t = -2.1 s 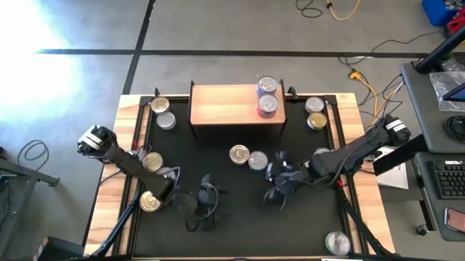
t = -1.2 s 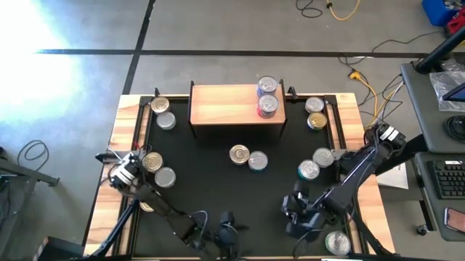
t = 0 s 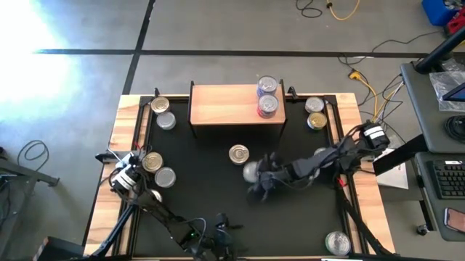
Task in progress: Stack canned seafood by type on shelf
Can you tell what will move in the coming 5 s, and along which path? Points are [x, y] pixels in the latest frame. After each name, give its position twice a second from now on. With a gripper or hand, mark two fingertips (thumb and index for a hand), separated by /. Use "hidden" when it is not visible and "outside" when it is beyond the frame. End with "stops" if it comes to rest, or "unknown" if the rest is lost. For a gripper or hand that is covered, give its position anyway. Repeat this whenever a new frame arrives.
silver-lidded blue can: [253, 173] [252, 201] [246, 207] [245, 208] [245, 208] [245, 208] [243, 210] [242, 211] [242, 213] [242, 214] [240, 203]
left gripper: [243, 226]/[248, 249] [232, 218]/[240, 240] [232, 209]/[243, 230] [227, 204]/[238, 225] [228, 209]/[238, 230] [231, 207]/[241, 228] [234, 205]/[245, 225] [234, 205]/[245, 225] [236, 205]/[246, 225] [237, 205]/[247, 225] [236, 195]/[245, 215]
right gripper: [248, 190]/[256, 164] [259, 202]/[265, 183] [253, 215]/[256, 198] [257, 220]/[259, 206] [265, 217]/[267, 204] [262, 220]/[264, 207] [254, 218]/[256, 204] [253, 218]/[256, 204] [253, 221]/[255, 208] [253, 222]/[255, 209] [256, 217]/[257, 207]

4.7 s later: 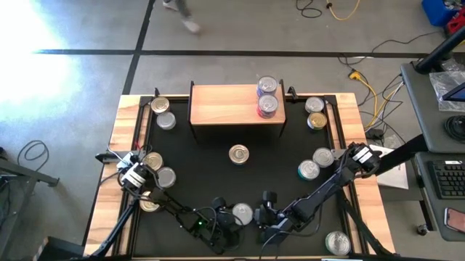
silver-lidded blue can: [242, 214] [239, 197] [235, 173] [230, 126] [233, 102] [237, 109] [237, 110] [238, 109] [240, 109] [240, 109] [241, 102]
left gripper: [238, 205]/[246, 225] [235, 188]/[243, 208] [233, 165]/[239, 184] [232, 119]/[233, 138] [236, 95]/[236, 114] [241, 102]/[238, 120] [241, 102]/[238, 121] [241, 101]/[238, 122] [238, 119]/[236, 132] [241, 123]/[240, 128] [245, 110]/[244, 114]
right gripper: [253, 222]/[255, 209] [258, 213]/[259, 206] [260, 200]/[261, 196] [252, 161]/[253, 155] [239, 113]/[240, 109] [234, 111]/[235, 107] [232, 112]/[233, 108] [230, 109]/[231, 106] [239, 110]/[240, 107] [245, 120]/[245, 117] [252, 129]/[253, 126]

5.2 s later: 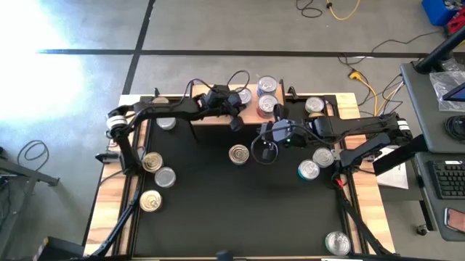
silver-lidded teal can: [308, 170] [308, 170] [308, 170] [308, 170] hidden hidden [270, 203] [258, 206] [257, 204] stops
left gripper: [246, 105]/[246, 108] [246, 104]/[246, 107] [240, 165]/[238, 169] [233, 220]/[231, 223] [241, 239]/[240, 243] [245, 235]/[244, 238] [247, 228]/[248, 235] [248, 220]/[251, 231] [252, 216]/[253, 225] [256, 212]/[255, 218] [258, 207]/[256, 216]
right gripper: [256, 131]/[257, 128] [259, 144]/[260, 141] [278, 188]/[280, 176] [293, 185]/[298, 168] [293, 183]/[305, 164] [281, 200]/[287, 180] [270, 213]/[274, 193] [263, 216]/[268, 197] [261, 210]/[265, 194] [259, 204]/[262, 191] [258, 201]/[261, 189]

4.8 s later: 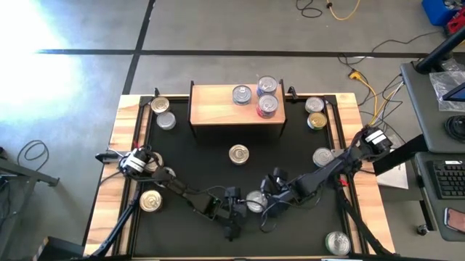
silver-lidded teal can: [256, 202] [254, 202] [253, 202] [261, 210] [262, 211] [259, 210] [260, 212] [259, 203] [248, 170] [236, 127] [228, 101]
left gripper: [258, 210]/[256, 215] [258, 204]/[254, 218] [257, 199]/[252, 221] [264, 195]/[259, 223] [262, 193]/[259, 223] [263, 196]/[260, 222] [265, 200]/[262, 223] [265, 193]/[262, 215] [254, 161]/[250, 181] [240, 119]/[236, 138] [234, 94]/[228, 112]
right gripper: [257, 200]/[261, 188] [259, 201]/[262, 190] [260, 202]/[263, 191] [260, 202]/[263, 192] [272, 213]/[274, 202] [266, 211]/[268, 199] [265, 210]/[267, 198] [266, 207]/[268, 196] [264, 201]/[266, 193] [252, 174]/[253, 167] [240, 141]/[241, 136]

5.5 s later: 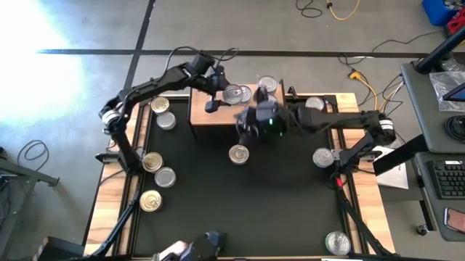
silver-lidded teal can: [232, 95] [240, 93] [241, 91] [240, 91] [240, 91] [240, 91] [238, 91] [238, 91] [238, 91] [239, 91] [242, 90]
left gripper: [239, 89]/[231, 106] [246, 88]/[238, 103] [247, 87]/[238, 102] [246, 86]/[237, 101] [246, 86]/[237, 101] [238, 81]/[230, 97] [230, 94]/[219, 107] [227, 111]/[214, 124] [225, 107]/[217, 120] [224, 86]/[225, 98] [229, 88]/[230, 95]
right gripper: [234, 117]/[235, 114] [236, 100]/[238, 91] [235, 95]/[237, 85] [233, 94]/[235, 83] [233, 94]/[235, 83] [234, 94]/[236, 84] [235, 93]/[237, 83] [233, 106]/[234, 101] [238, 112]/[239, 107] [246, 109]/[247, 106] [249, 113]/[250, 109]
human hand on the left: [190, 260]/[193, 246] [201, 256]/[203, 232] [204, 256]/[204, 229] [206, 256]/[203, 227] [203, 257]/[201, 227] [193, 258]/[187, 230] outside outside outside outside outside

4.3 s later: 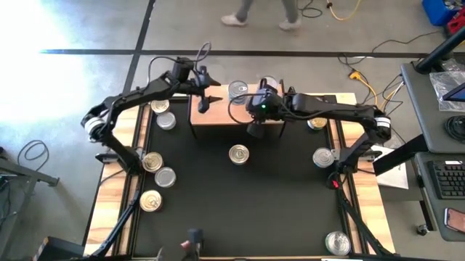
silver-lidded blue can: [239, 96] [241, 95] [244, 93] [245, 93] [245, 93] [246, 93] stops
silver-lidded teal can: [238, 91] [241, 90] [244, 89] [245, 88] [245, 88] [246, 88] stops
left gripper: [222, 85]/[223, 99] [227, 87]/[228, 96] [233, 89]/[233, 93] [235, 101]/[234, 104] [235, 116]/[234, 118] [246, 110]/[246, 112] [256, 105]/[255, 108] [255, 108]/[254, 111] [240, 128]/[239, 130] [227, 171]/[226, 173] [233, 197]/[231, 200]
right gripper: [245, 108]/[246, 104] [248, 112]/[249, 108] [251, 115]/[252, 112] [253, 120]/[254, 116] [256, 124]/[257, 121] [263, 124]/[264, 120] [269, 124]/[269, 120] [276, 127]/[277, 124] [284, 137]/[285, 134] [281, 147]/[282, 143] [276, 160]/[277, 155]

